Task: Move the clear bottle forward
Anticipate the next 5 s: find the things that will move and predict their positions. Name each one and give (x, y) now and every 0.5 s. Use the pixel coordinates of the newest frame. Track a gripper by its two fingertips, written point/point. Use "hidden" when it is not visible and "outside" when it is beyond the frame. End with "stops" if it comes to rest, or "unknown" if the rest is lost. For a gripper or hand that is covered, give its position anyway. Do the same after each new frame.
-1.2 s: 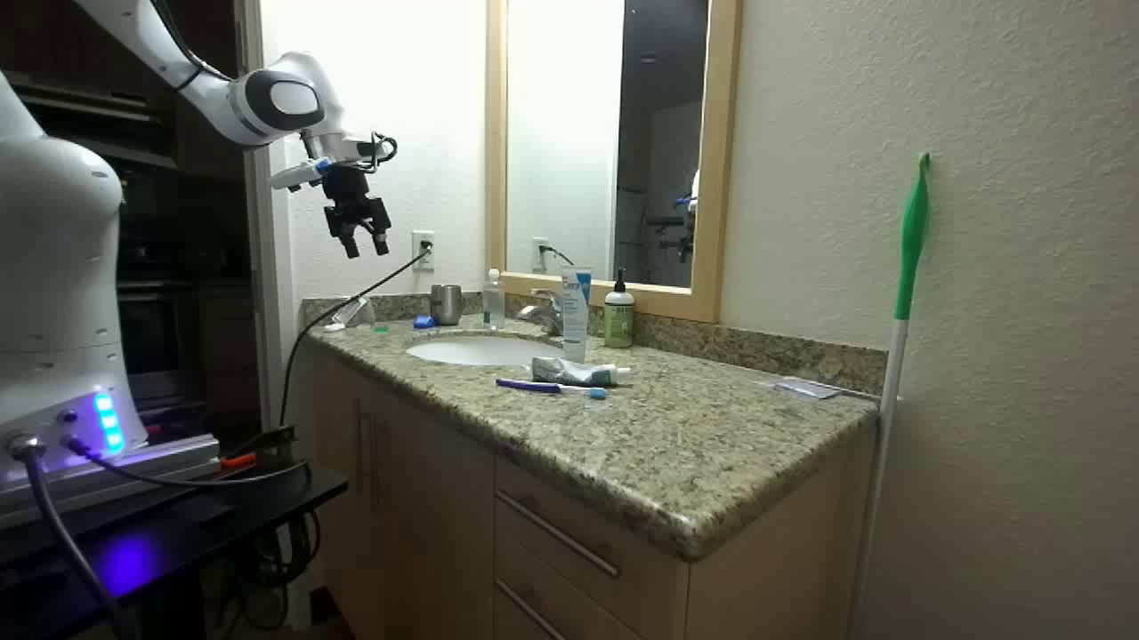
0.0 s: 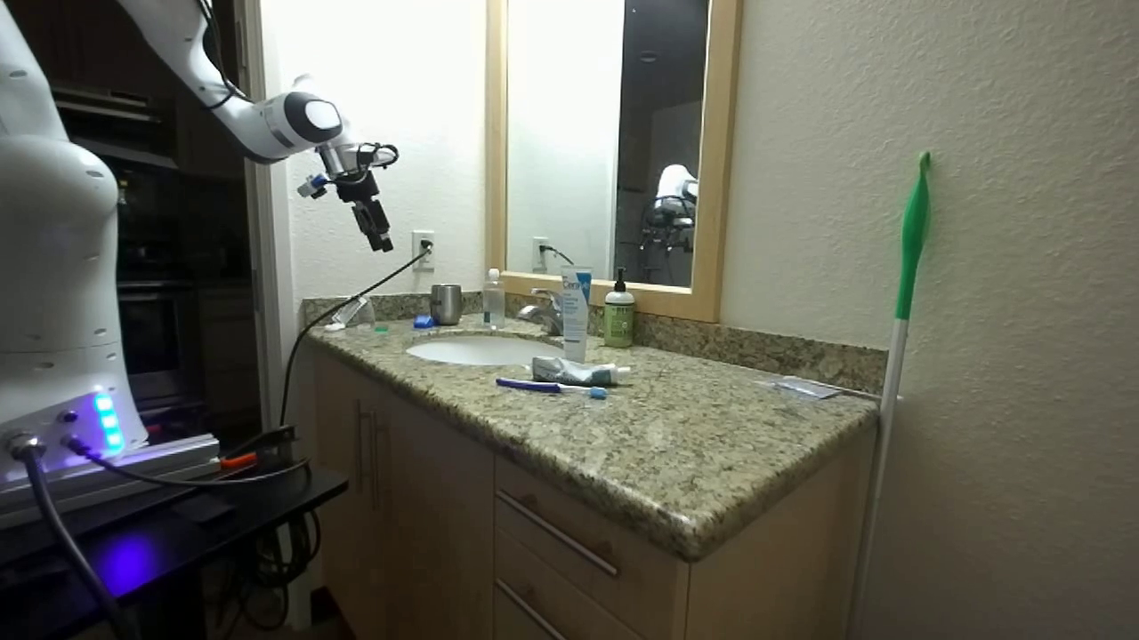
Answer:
clear plastic bottle: (493, 300) (493, 300) (493, 300) (493, 300) (493, 300) (493, 300) (493, 300) (493, 300) (492, 300) (491, 300) (473, 285)
black two-finger gripper: (376, 251)/(388, 249) (411, 246)/(417, 242) (445, 237)/(455, 228) (461, 233)/(477, 222) (471, 240)/(493, 230) (491, 268)/(514, 254) (487, 275)/(513, 262) (479, 284)/(506, 274) (477, 286)/(500, 279) (484, 283)/(498, 277) (468, 266)/(481, 262)

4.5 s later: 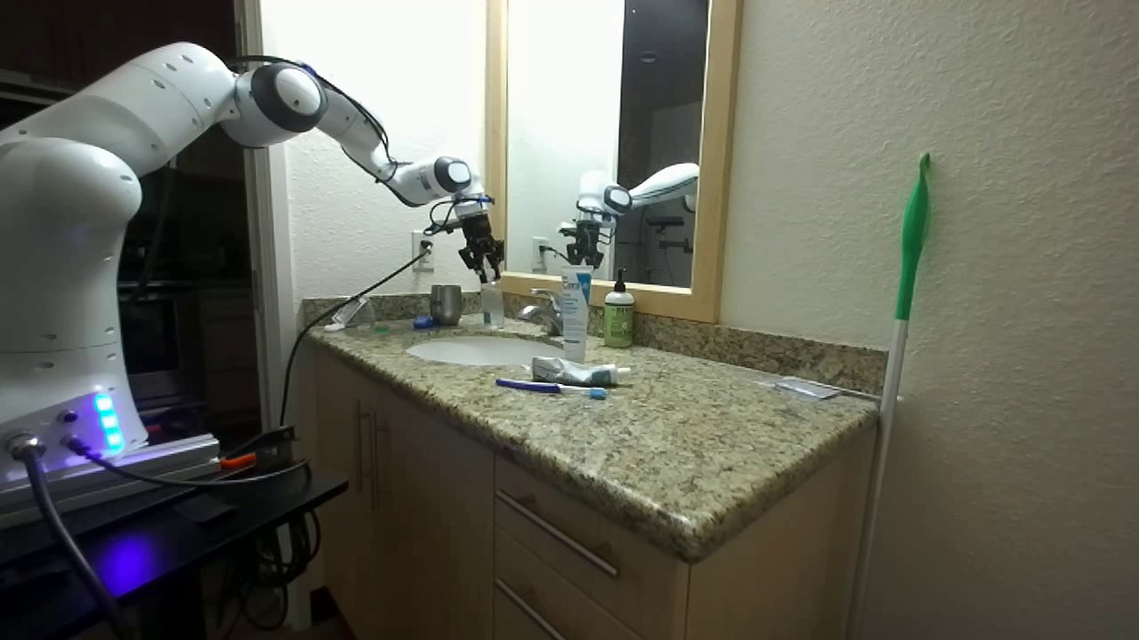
clear plastic bottle: (491, 300) (472, 284) (453, 267) (434, 261) (416, 257) (372, 264) (345, 276) (356, 290) (362, 299) stops
black two-finger gripper: (484, 283)/(498, 277) (467, 264)/(480, 261) (451, 246)/(462, 244) (434, 239)/(445, 237) (417, 233)/(428, 232) (378, 240)/(387, 240) (352, 252)/(361, 252) (359, 265)/(368, 265) stops

